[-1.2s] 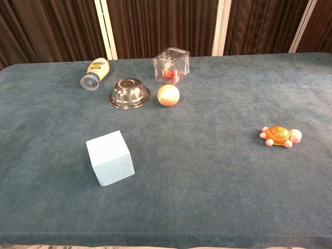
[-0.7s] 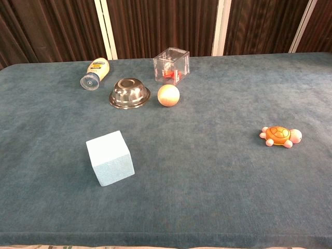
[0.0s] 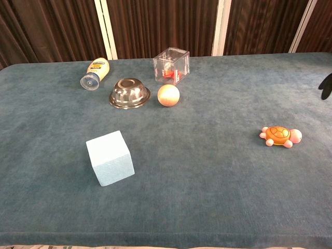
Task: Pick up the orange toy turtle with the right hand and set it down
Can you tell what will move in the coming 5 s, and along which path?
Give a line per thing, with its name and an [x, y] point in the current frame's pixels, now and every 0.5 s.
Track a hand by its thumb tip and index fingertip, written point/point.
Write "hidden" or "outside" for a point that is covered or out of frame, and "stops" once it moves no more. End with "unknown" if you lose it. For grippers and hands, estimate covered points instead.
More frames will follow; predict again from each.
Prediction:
orange toy turtle: [280, 136] [280, 136] [278, 135] [278, 130] [277, 125] [276, 124] [267, 124] [266, 123] [265, 124] [262, 126] [262, 125]
right robot hand: [331, 129]/[323, 99] [303, 141]/[290, 116] [287, 143]/[281, 124] [282, 139]/[285, 126] [279, 134]/[290, 126] [284, 134]/[289, 123] [296, 140]/[282, 110] [295, 132]/[282, 98] [274, 136]/[266, 112] [265, 136]/[266, 119] [266, 137]/[267, 118]

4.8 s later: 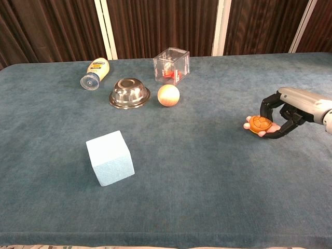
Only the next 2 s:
right robot hand: [264, 135]/[269, 121] [271, 141]/[262, 114] [286, 142]/[271, 94] outside outside

